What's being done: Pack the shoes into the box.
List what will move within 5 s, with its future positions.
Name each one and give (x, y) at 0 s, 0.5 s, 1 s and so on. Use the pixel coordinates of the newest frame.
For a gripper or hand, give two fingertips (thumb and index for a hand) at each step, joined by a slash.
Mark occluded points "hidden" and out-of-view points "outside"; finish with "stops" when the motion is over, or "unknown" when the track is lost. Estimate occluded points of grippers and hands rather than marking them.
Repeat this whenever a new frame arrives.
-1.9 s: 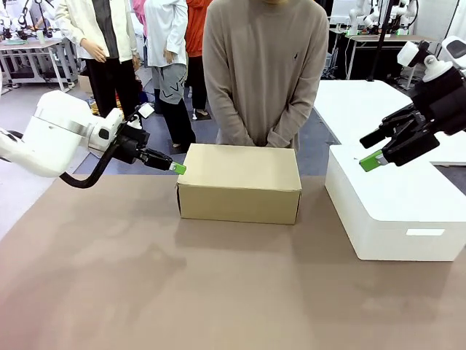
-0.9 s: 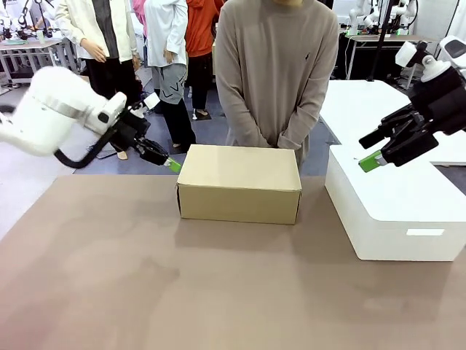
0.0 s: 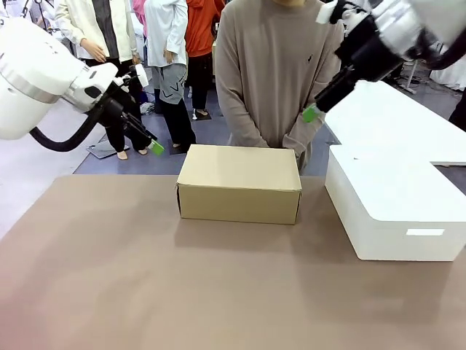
robot's left gripper: (161, 151)/(156, 140) (158, 148)/(147, 134) stops
robot's right gripper: (317, 101)/(303, 116) (298, 113)/(281, 129) (299, 107)/(282, 124) (290, 103)/(275, 112) (261, 122)/(256, 123) (257, 136)/(257, 136) (257, 138)/(256, 139) (256, 139)/(256, 140) (248, 151)/(248, 151) (246, 159)/(246, 159) (246, 142)/(245, 143)

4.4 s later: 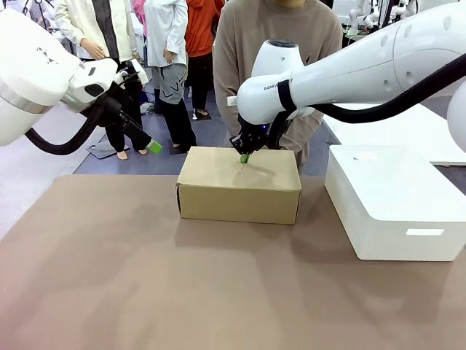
brown cardboard shoe box: (240, 185) (240, 185) (240, 185) (240, 185) (240, 185) (240, 185) (240, 185) (240, 185) (240, 180) (272, 141) (351, 54)
hand on the left: outside outside outside outside outside outside outside (186, 149)/(179, 153) (183, 151)/(178, 161) (214, 121)/(219, 138) (297, 44)/(323, 64)
hand on the right: outside outside outside outside outside outside outside (309, 133)/(304, 140) (301, 144)/(304, 159) (295, 152)/(304, 174) outside
robot's right gripper: (246, 158)/(246, 158) (245, 149)/(245, 149) (254, 136)/(254, 136) (261, 143)/(261, 143) (263, 146)/(263, 146) (283, 151)/(281, 152) (324, 158)/(306, 165) (348, 162)/(316, 176) (350, 169)/(318, 183) stops

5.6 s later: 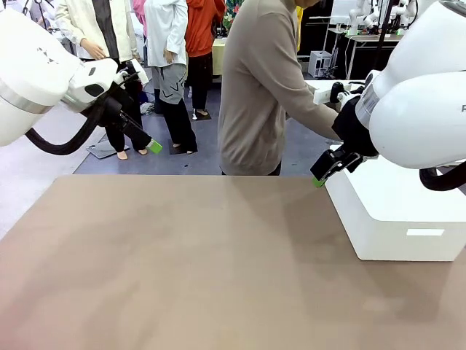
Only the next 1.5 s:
hand on the right: outside (354, 89)/(363, 87) (322, 138)/(325, 141) (304, 168)/(302, 173)

